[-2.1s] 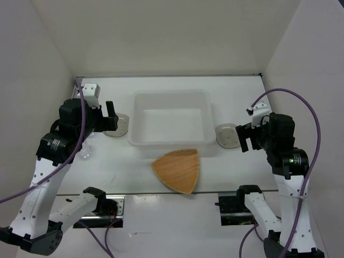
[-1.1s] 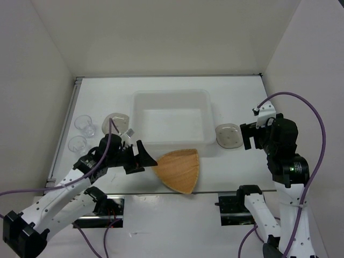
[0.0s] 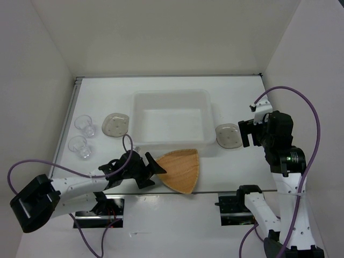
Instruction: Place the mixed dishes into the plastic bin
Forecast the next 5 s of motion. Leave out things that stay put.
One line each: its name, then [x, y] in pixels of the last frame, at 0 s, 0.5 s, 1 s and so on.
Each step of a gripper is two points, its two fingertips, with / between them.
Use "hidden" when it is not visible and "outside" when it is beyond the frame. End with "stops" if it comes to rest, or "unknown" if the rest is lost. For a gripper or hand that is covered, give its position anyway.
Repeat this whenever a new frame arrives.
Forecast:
triangular woven tray: [178, 169] [178, 169] [174, 169] [179, 167] [181, 143] [177, 112] [180, 118] stops
robot's left gripper: [154, 182]/[165, 172] [160, 177]/[166, 172] [158, 173]/[158, 173] [154, 172]/[154, 172] [170, 112]/[170, 112] [162, 111]/[162, 111] [161, 119]/[167, 117] [157, 98]/[171, 93] [122, 101]/[140, 97] [114, 124]/[132, 117] [111, 125]/[129, 118]
robot's right gripper: [245, 134]/[267, 127] [244, 134]/[266, 127] [244, 134]/[266, 127] [245, 134]/[267, 128] [246, 134]/[269, 129] [248, 135]/[271, 129] [248, 134]/[271, 129] [245, 126]/[265, 120] [248, 130]/[263, 128] [239, 138]/[249, 139] [239, 138]/[243, 139]

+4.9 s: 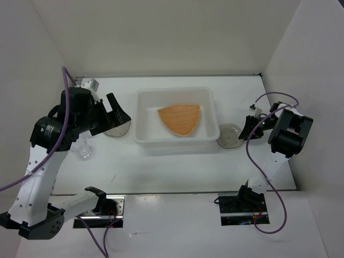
smoky glass plate: [230, 136] [232, 136] [238, 89] [191, 103] [179, 114] [180, 117] stops
smoky glass plate: [116, 125] [116, 125] [116, 125] [116, 125] [116, 125] [116, 125] [116, 125] [116, 125] [116, 124] [113, 109] [105, 85]
robot's left gripper: [111, 125]/[129, 118] [111, 128]/[130, 120] [111, 128]/[129, 121] [105, 129]/[124, 122] [96, 144]/[115, 134] [104, 152]/[121, 142] [114, 150]/[125, 135] [112, 146]/[116, 130] [117, 140]/[119, 126] [120, 132]/[120, 132] [103, 99]/[103, 99]
robot's right gripper: [239, 138]/[244, 139] [243, 138]/[243, 138] [254, 87]/[254, 87] [201, 100]/[201, 100] [189, 109]/[189, 109] [188, 107]/[199, 100] [226, 112]/[245, 106] [244, 121]/[266, 120] [247, 123]/[270, 122] stops

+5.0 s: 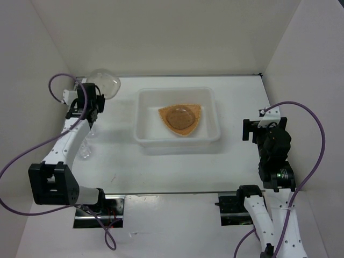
smoky glass plate: [104, 84] [154, 98] [184, 109] [182, 116] stops
clear cup: [85, 126] [85, 126] [85, 126] [85, 126] [85, 126] [85, 126] [85, 126] [83, 126] [104, 79] [147, 100] [151, 111]
robot's left gripper: [103, 99]/[103, 99] [153, 90]/[153, 90] [173, 113]/[173, 113] [169, 120]/[169, 120] [133, 89]/[149, 81] [83, 127]/[97, 115] [86, 126]/[99, 115] [91, 125]/[96, 122] [107, 76]/[107, 76] [164, 99]/[164, 99] [158, 110]/[158, 110]

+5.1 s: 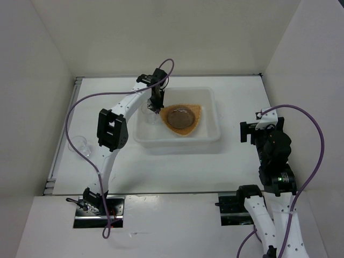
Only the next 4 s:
clear cup: [80, 147] [80, 147] [80, 147] [81, 147] [86, 141] [109, 103] [148, 117] [150, 127] [150, 127]
robot's left gripper: [158, 113]/[158, 113] [144, 101]/[161, 103] [83, 131]/[101, 123] [78, 145]/[94, 134] [89, 141]/[89, 141] [115, 89]/[115, 89] [155, 120]/[155, 120] [157, 129]/[159, 129] [146, 94]/[165, 95]

